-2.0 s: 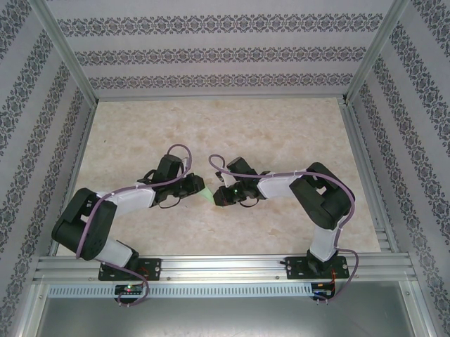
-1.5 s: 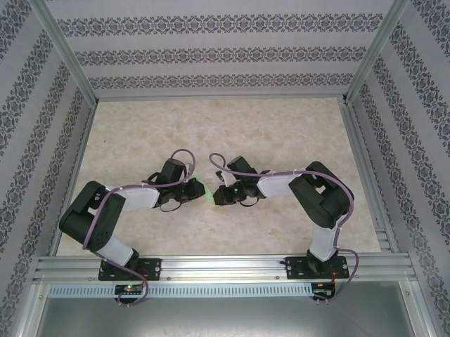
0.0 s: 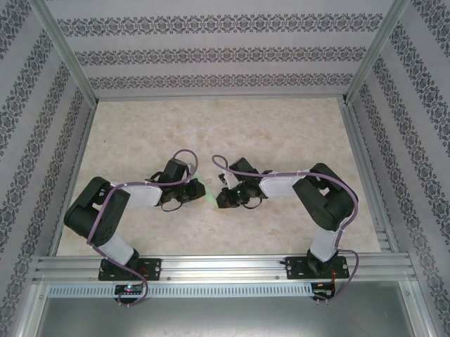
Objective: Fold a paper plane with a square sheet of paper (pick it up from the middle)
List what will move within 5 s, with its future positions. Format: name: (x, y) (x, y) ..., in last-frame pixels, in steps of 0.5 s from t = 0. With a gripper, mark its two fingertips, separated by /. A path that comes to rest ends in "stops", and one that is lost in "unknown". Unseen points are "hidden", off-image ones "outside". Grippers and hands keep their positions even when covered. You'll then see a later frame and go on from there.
robot's left gripper: (203, 194)/(205, 193) (203, 194)/(205, 193) (203, 194)/(205, 193) (202, 194)/(204, 193) (203, 195)/(205, 194) (203, 195)/(205, 194) (204, 192)/(206, 191) (197, 183)/(199, 183) (196, 187)/(198, 186) (195, 186)/(197, 186) (191, 181)/(193, 180)
robot's right gripper: (217, 207)/(218, 207) (217, 199)/(219, 199) (211, 202)/(213, 202) (213, 206)/(214, 206) (221, 215)/(223, 215) (213, 202)/(214, 201) (210, 206)/(211, 206) stops

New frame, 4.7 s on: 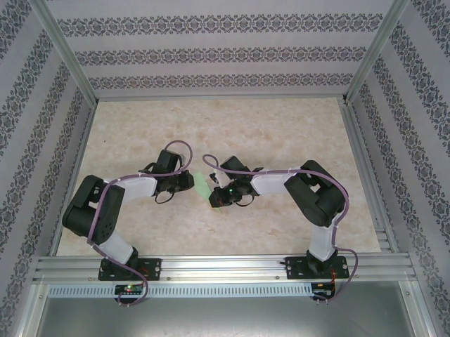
robot's left gripper: (189, 184)/(192, 183) (199, 183)/(202, 183) (206, 194)/(207, 194) (200, 191)/(202, 191) (192, 184)/(193, 184) (180, 176)/(181, 176) (180, 170)/(182, 169) (200, 184)/(201, 184) stops
robot's right gripper: (210, 206)/(211, 206) (211, 206)/(211, 206) (211, 206)/(211, 206) (212, 206)/(212, 206) (212, 206)/(213, 206) (212, 205)/(212, 205) (212, 205)/(212, 205) (213, 205)/(213, 205) (212, 200)/(212, 200) (207, 197)/(207, 197) (215, 206)/(215, 206)

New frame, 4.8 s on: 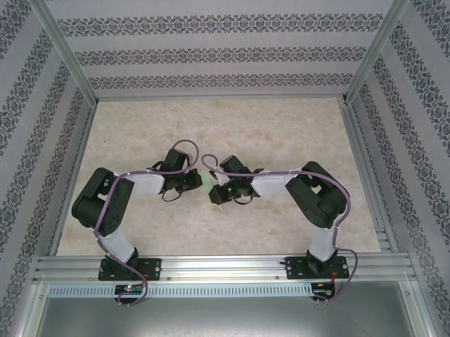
green paper plane: (207, 185) (207, 186) (207, 187) (207, 187) (206, 187) (206, 187) (206, 187) (213, 179) (231, 173) (229, 183) (227, 186)
robot's left gripper: (199, 183)/(200, 183) (199, 183)/(200, 183) (198, 183)/(200, 182) (189, 169)/(204, 165) (195, 178)/(213, 177) (196, 182)/(209, 183) (200, 182)/(204, 183) (204, 172)/(205, 172) (225, 165)/(225, 165) (220, 179)/(221, 179) (219, 180)/(219, 180)
robot's right gripper: (211, 200)/(211, 200) (219, 211)/(219, 211) (228, 210)/(229, 210) (243, 169)/(261, 169) (247, 170)/(268, 172) (249, 169)/(270, 171) (251, 169)/(271, 172) (255, 168)/(275, 172) (258, 167)/(276, 173) (240, 173)/(247, 175) (228, 180)/(235, 182)

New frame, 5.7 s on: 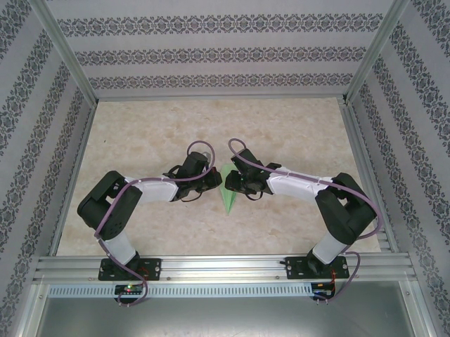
green paper plane: (229, 185) (229, 185) (230, 185) (230, 185) (230, 185) (231, 185) (233, 186) (234, 186) (238, 185) stops
robot's left gripper: (220, 179)/(220, 179) (220, 179)/(220, 179) (220, 179)/(220, 179) (220, 180)/(220, 180) (219, 180)/(219, 180) (220, 180)/(220, 180) (220, 180)/(220, 180) (219, 181)/(221, 180) (197, 178)/(211, 173) (184, 181)/(205, 174) (183, 181)/(205, 174)
robot's right gripper: (228, 185)/(235, 187) (230, 186)/(239, 188) (228, 187)/(239, 189) (224, 190)/(237, 193) (222, 193)/(237, 196) (222, 193)/(235, 196) (225, 194)/(234, 195) (229, 194)/(233, 194) (238, 192)/(240, 192) (239, 194)/(243, 194) (239, 196)/(242, 196)

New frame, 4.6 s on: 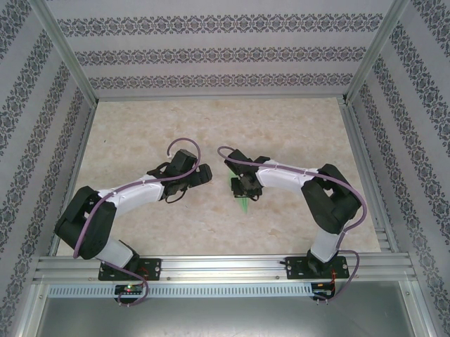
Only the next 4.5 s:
green paper plane: (239, 187) (238, 188) (233, 159) (239, 140) stops
robot's left gripper: (184, 181)/(206, 173) (183, 182)/(205, 174) (177, 182)/(200, 175) (176, 182)/(200, 175) (177, 181)/(200, 175) (169, 164)/(192, 157) (118, 159)/(143, 148) (117, 167)/(142, 161) (132, 157)/(156, 156) (134, 154)/(158, 155)
robot's right gripper: (239, 194)/(243, 194) (239, 196)/(242, 196) (235, 166)/(236, 166) (240, 147)/(241, 147) (239, 151)/(243, 151) (237, 130)/(253, 132) (292, 128)/(319, 134) (309, 153)/(334, 159) (298, 147)/(323, 150) (298, 147)/(323, 150)

